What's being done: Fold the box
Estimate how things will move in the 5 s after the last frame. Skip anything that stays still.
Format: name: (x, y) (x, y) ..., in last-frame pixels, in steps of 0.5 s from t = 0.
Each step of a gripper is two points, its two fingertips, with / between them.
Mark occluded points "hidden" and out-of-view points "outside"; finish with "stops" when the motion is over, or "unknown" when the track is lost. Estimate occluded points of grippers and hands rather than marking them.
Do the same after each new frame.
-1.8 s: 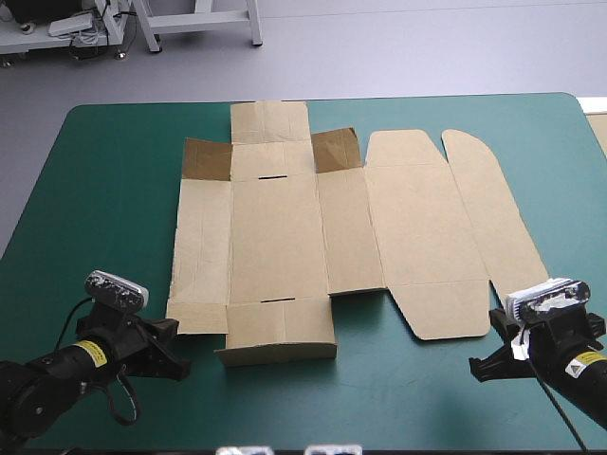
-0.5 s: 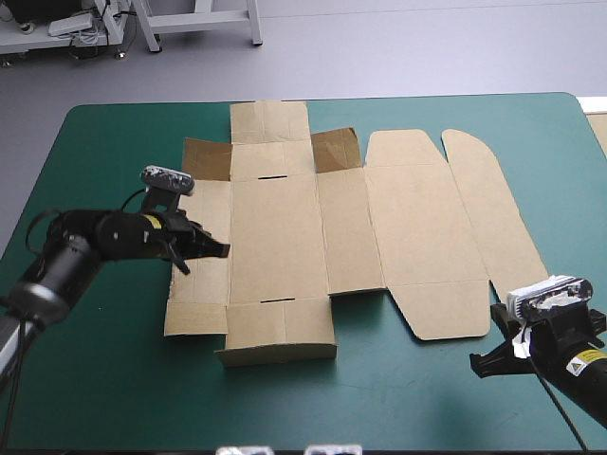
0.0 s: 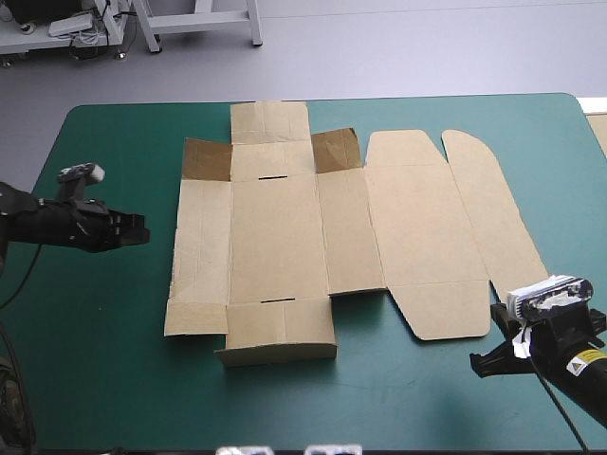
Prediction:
brown cardboard box: (346, 232) (346, 232) (347, 232) (348, 232) (353, 229) (366, 219) (374, 230) (346, 293) (344, 296) (337, 302) (329, 309)
left gripper: (144, 221)/(149, 236) (134, 237)/(155, 256) (167, 259)/(188, 263) (197, 276)/(216, 269) (210, 267)/(220, 263) (225, 223)/(233, 222) (244, 197)/(249, 200) (253, 187)/(262, 226) (234, 132)/(253, 244) (240, 156)/(246, 254) (246, 179)/(239, 264)
right gripper: (472, 363)/(492, 309) (472, 363)/(492, 309) (472, 366)/(492, 312) (471, 368)/(491, 314) (471, 368)/(491, 314) (471, 366)/(492, 312) (473, 354)/(494, 302) (481, 314)/(506, 265) (482, 243)/(511, 206) (459, 198)/(483, 181) (435, 154)/(455, 156)

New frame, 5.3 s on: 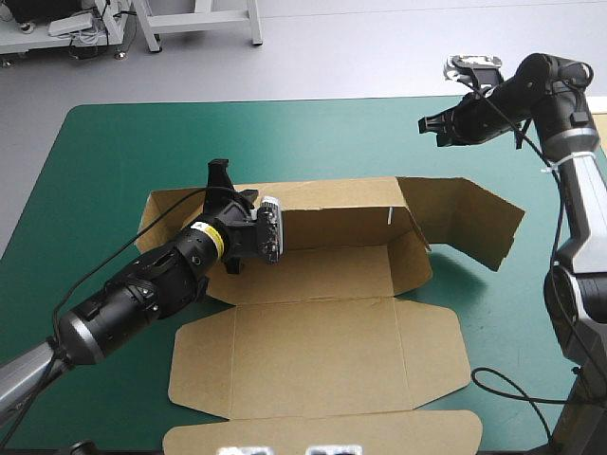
brown cardboard box: (324, 313) (318, 312) (312, 311) (307, 311) (303, 312) (298, 311) (329, 301) (345, 281) (358, 286) (364, 308) (360, 309)
left gripper: (249, 194)/(234, 271) (248, 194)/(233, 270) (246, 194)/(232, 269) (245, 193)/(231, 268) (246, 192)/(228, 267) (266, 194)/(249, 270) (299, 184)/(304, 234) (231, 202)/(258, 241) (156, 220)/(190, 253) (119, 230)/(145, 249) (110, 235)/(131, 245)
right gripper: (419, 125)/(437, 139) (410, 172)/(423, 177) (400, 219)/(408, 215) (403, 273)/(399, 244) (389, 300)/(367, 263) (370, 281)/(370, 237) (375, 246)/(387, 228) (390, 219)/(403, 208) (410, 213)/(421, 202) (415, 211)/(426, 206) (399, 187)/(412, 197)

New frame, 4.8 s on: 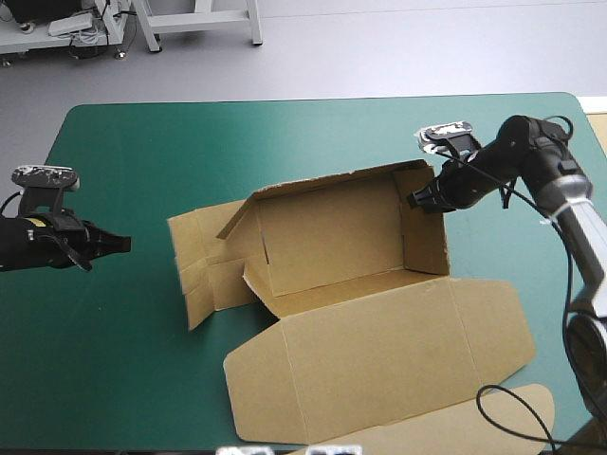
brown cardboard box: (362, 311) (358, 308) (358, 309) (358, 307) (361, 286) (375, 247) (372, 245) (388, 244) (397, 243) (391, 242) (384, 240)
left gripper: (110, 235)/(131, 245) (110, 234)/(131, 243) (110, 227)/(129, 235) (108, 225)/(127, 232) (89, 212)/(108, 219) (124, 245)/(135, 233) (169, 228)/(173, 218) (229, 219)/(231, 212) (259, 223)/(261, 216) (265, 209)/(267, 202) (272, 194)/(274, 188)
right gripper: (409, 200)/(421, 201) (395, 175)/(406, 191) (403, 158)/(407, 175) (392, 204)/(402, 224) (397, 187)/(413, 197) (444, 158)/(457, 161) (444, 156)/(457, 157) (449, 159)/(462, 161) (451, 158)/(464, 159) (436, 153)/(450, 154) (421, 148)/(437, 149)

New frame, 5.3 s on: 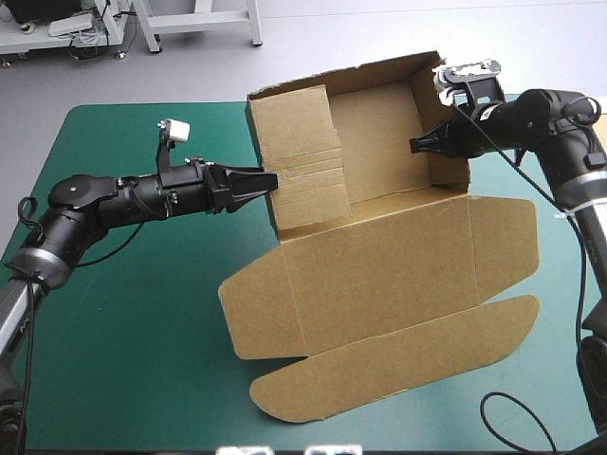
brown cardboard box: (379, 239) (348, 245) (318, 256) (332, 283) (332, 297) (325, 305) (318, 313) (316, 316) (324, 316) (379, 312) (441, 281)
left gripper: (276, 185)/(278, 179) (256, 182)/(261, 178) (235, 186)/(246, 185) (238, 208)/(263, 208) (239, 207)/(263, 212) (240, 197)/(256, 208) (241, 187)/(249, 204) (210, 242)/(221, 266) (173, 311)/(192, 340) (170, 323)/(190, 349) (168, 320)/(188, 346)
right gripper: (411, 145)/(428, 145) (382, 149)/(401, 149) (352, 157)/(374, 159) (364, 182)/(388, 186) (366, 185)/(386, 193) (365, 178)/(377, 191) (364, 171)/(368, 189) (358, 180)/(363, 201) (353, 194)/(364, 213) (365, 197)/(391, 205) (457, 172)/(481, 186)

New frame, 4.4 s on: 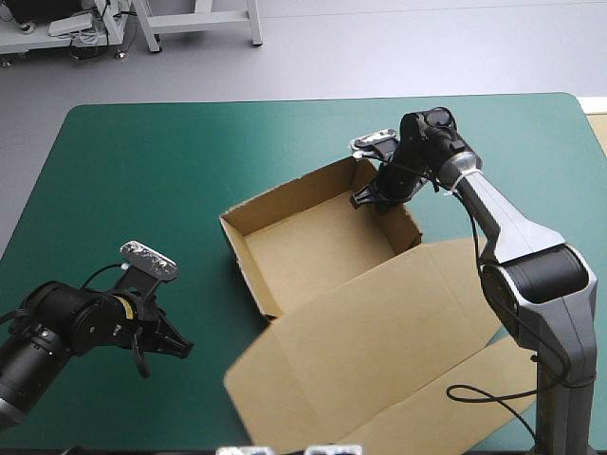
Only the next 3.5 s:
brown cardboard box: (370, 317) (432, 285) (494, 254) (518, 243) stops
left gripper: (171, 323)/(191, 350) (169, 321)/(188, 347) (167, 318)/(186, 343) (166, 316)/(186, 340) (169, 315)/(189, 340) (177, 322)/(197, 348) (182, 329)/(204, 357) (184, 339)/(209, 368)
right gripper: (352, 201)/(378, 208) (444, 175)/(468, 189) (536, 150)/(558, 170) (573, 125)/(588, 147) (559, 140)/(568, 153) (495, 266)/(505, 251) (461, 346)/(473, 314) (462, 370)/(476, 337)

